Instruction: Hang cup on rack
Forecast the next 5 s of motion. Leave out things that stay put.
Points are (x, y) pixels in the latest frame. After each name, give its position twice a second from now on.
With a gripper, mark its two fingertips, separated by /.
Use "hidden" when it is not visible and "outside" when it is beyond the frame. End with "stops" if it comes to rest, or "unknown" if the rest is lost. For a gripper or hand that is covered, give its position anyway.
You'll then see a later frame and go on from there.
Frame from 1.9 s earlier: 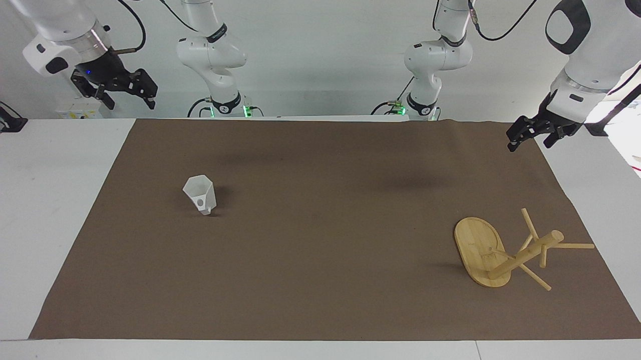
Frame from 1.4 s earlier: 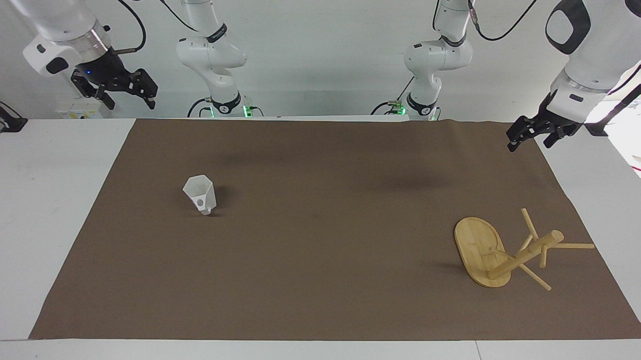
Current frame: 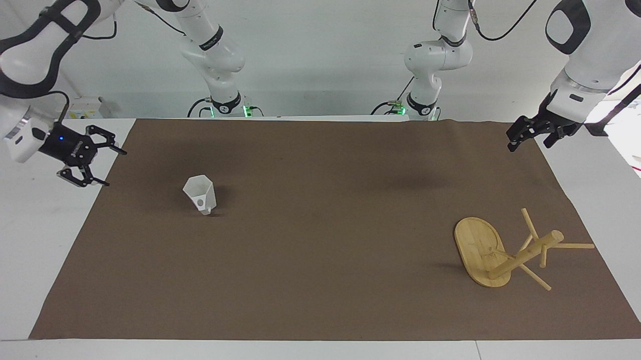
robot's right gripper: (111, 186)/(126, 157) (145, 208)/(153, 183) (175, 210)/(180, 188) (190, 211)/(194, 190) (198, 212)/(202, 191) (202, 210)/(206, 189) (207, 210)/(210, 189) (209, 210)/(212, 189) (210, 209)/(213, 188) (215, 209)/(217, 188) (217, 206)/(219, 190)

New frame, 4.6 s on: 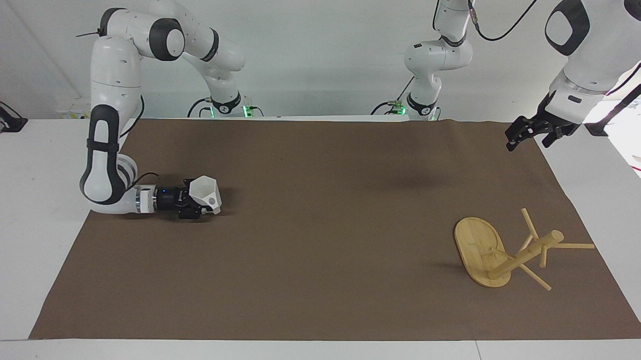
white faceted cup: (205, 194) (205, 194) (214, 195) (257, 202) (317, 199) (348, 189) (350, 188) (349, 190) (348, 190) (350, 191) (374, 192)
robot's left gripper: (512, 148)/(546, 144) (512, 147)/(545, 143) (512, 147)/(545, 143) (464, 147)/(494, 137) (373, 148)/(398, 135) (335, 170)/(356, 153) (346, 176)/(366, 159) (351, 179)/(363, 170) (355, 179)/(356, 178) (355, 179)/(357, 179) (379, 182)/(380, 181)
robot's right gripper: (216, 208)/(218, 189) (217, 206)/(219, 190) (216, 204)/(217, 187) (263, 221)/(266, 201) (327, 216)/(330, 194) (353, 207)/(357, 186) (353, 205)/(358, 185) (353, 205)/(358, 185) (352, 206)/(357, 186) (343, 203)/(351, 177) (277, 197)/(284, 173)

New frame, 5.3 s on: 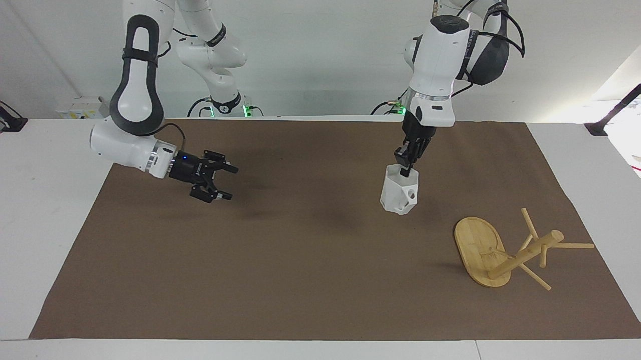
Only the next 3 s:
white faceted cup: (400, 190) (443, 205) (464, 232) (476, 245) (486, 250) (493, 263) (493, 261)
robot's left gripper: (406, 176)/(407, 175) (446, 192)/(447, 192) (463, 220)/(464, 220) (475, 231)/(475, 231) (486, 236)/(486, 236) (496, 237)/(497, 228) (500, 192)/(508, 173)
robot's right gripper: (232, 197)/(238, 173) (190, 186)/(196, 158) (144, 159)/(164, 131) (119, 122)/(155, 106) (115, 111)/(153, 106) (115, 102)/(154, 99) (116, 104)/(155, 101)

